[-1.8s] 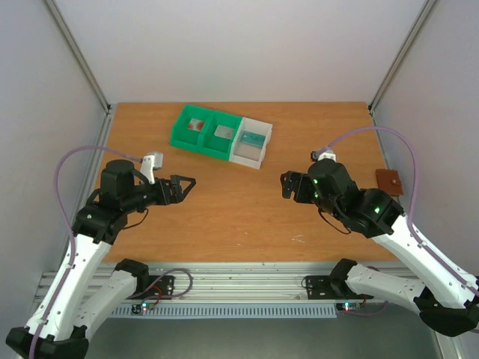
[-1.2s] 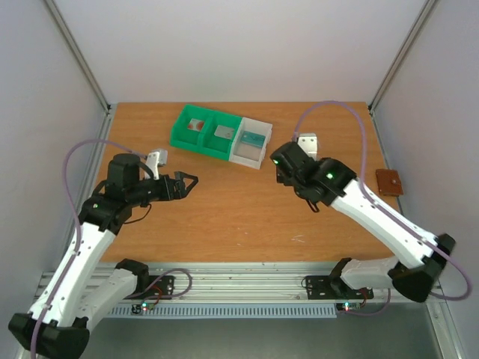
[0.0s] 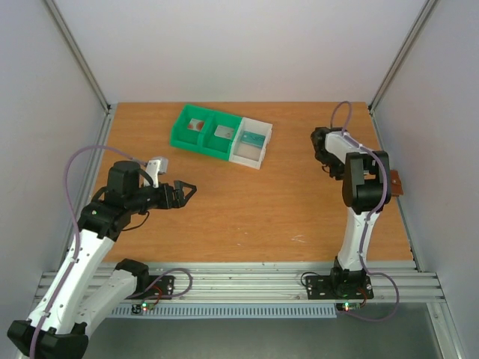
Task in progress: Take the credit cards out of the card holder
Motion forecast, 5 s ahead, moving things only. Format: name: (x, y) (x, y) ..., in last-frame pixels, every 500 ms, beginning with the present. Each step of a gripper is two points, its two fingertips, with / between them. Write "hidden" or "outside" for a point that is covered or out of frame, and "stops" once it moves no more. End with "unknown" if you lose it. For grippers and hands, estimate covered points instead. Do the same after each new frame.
robot's left gripper: (174, 188)/(196, 189) (174, 188)/(196, 188) (173, 188)/(196, 189) (172, 188)/(195, 189) (169, 187)/(193, 188) (166, 186)/(190, 187) stops
robot's right gripper: (354, 177)/(365, 170) (370, 187)/(381, 182) (377, 189)/(386, 186) (380, 188)/(380, 188) (364, 185)/(364, 185) (373, 178)/(381, 177) (377, 177)/(387, 176) (379, 181)/(389, 180) (381, 182)/(388, 181) (382, 182)/(384, 182) (359, 179)/(359, 179)

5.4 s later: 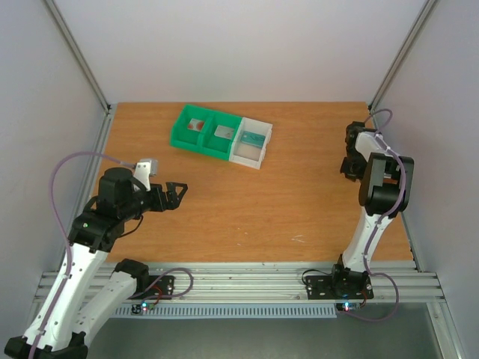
brown leather card holder: hidden hidden hidden hidden hidden (359, 189) (326, 195) (293, 200) (282, 202) (282, 203) (279, 207)
robot's left gripper: (163, 185)/(187, 187) (162, 185)/(187, 186) (162, 185)/(187, 186) (161, 185)/(186, 186) (161, 185)/(186, 186) (161, 185)/(186, 186) (161, 184)/(186, 186) (160, 184)/(185, 186) (159, 184)/(185, 185) (173, 194)/(195, 192) (186, 204)/(204, 201)
robot's right gripper: (355, 178)/(361, 178) (375, 171)/(390, 172) (373, 169)/(388, 170) (377, 172)/(385, 172) (379, 172)/(381, 172) (358, 176)/(359, 176) (319, 176)/(319, 176) (272, 187)/(274, 187) (279, 180)/(291, 179) (283, 183)/(294, 182) (273, 192)/(282, 190)

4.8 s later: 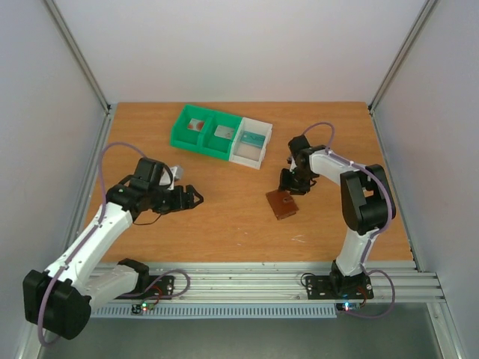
brown leather card holder: (282, 204) (272, 211) (263, 218) (254, 224) (254, 224) (255, 224) (256, 224) (252, 225) (240, 226) (229, 226) (225, 227)
robot's left gripper: (185, 203)/(204, 200) (187, 205)/(205, 201) (192, 208)/(208, 203) (193, 208)/(208, 203) (193, 211)/(207, 205) (192, 212)/(207, 206) (192, 212)/(207, 206) (192, 211)/(207, 205) (196, 213)/(207, 208) (213, 211)/(213, 210) (218, 216)/(219, 215)
robot's right gripper: (278, 189)/(288, 188) (261, 202)/(271, 200) (261, 211)/(271, 209) (252, 217)/(258, 214) (250, 217)/(255, 213) (251, 219)/(256, 214) (256, 216)/(257, 215) (255, 216)/(255, 216) (238, 218)/(238, 218) (230, 218)/(230, 218) (227, 220)/(227, 220)

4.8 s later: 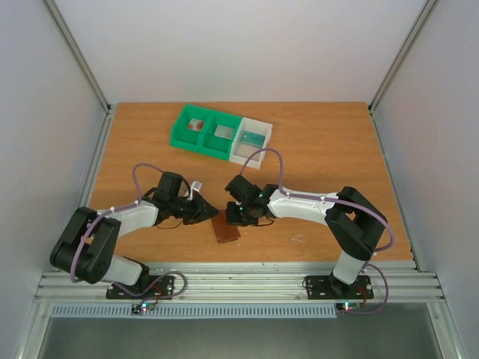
robot's left gripper: (217, 214)/(219, 213) (217, 218)/(219, 217) (215, 219)/(219, 216) (204, 215)/(217, 209) (204, 215)/(216, 209) (202, 220)/(214, 213) (203, 221)/(212, 216) (204, 223)/(209, 220) stops
robot's right gripper: (228, 220)/(228, 220) (227, 221)/(227, 221) (234, 222)/(234, 222) (242, 215)/(242, 215) (231, 216)/(231, 216) (219, 214)/(219, 214) (227, 215)/(227, 215) (244, 224)/(245, 224) (240, 218)/(247, 215) (215, 222)/(219, 220) (222, 226)/(226, 224)

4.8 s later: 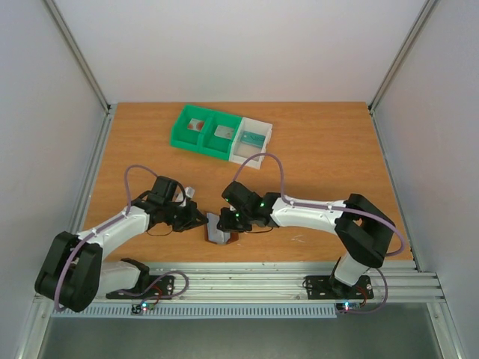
robot's left gripper: (208, 221)/(208, 221) (204, 223)/(205, 223) (195, 219)/(204, 216) (204, 224)/(207, 222) stops
robot's right gripper: (217, 227)/(221, 225) (234, 228)/(237, 227) (232, 228)/(236, 227) (222, 223)/(226, 222) (227, 227)/(231, 226) (223, 227)/(227, 225) (219, 226)/(222, 225) (219, 226)/(219, 226) (223, 224)/(223, 224) stops

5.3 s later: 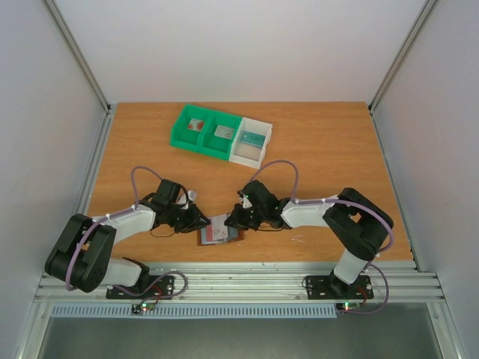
white card with red pattern: (220, 227) (234, 227) (239, 227) (237, 225) (233, 224) (229, 221) (229, 220) (223, 202) (210, 168) (203, 134) (207, 124)
robot's left gripper: (206, 225)/(210, 223) (206, 225)/(210, 223) (206, 224)/(211, 222) (203, 214)/(213, 210) (213, 210)/(220, 207) (217, 212)/(219, 210) (218, 212)/(218, 212) (212, 199)/(212, 199) (200, 167)/(200, 167) (197, 132)/(197, 132) (207, 121)/(207, 121)
robot's right gripper: (225, 221)/(225, 221) (238, 220)/(238, 220) (246, 221)/(246, 221) (240, 219)/(240, 219) (236, 220)/(236, 220) (234, 214)/(234, 214) (234, 214)/(234, 214) (237, 215)/(244, 203) (240, 211)/(251, 199) (242, 212)/(255, 201) (245, 212)/(261, 202)

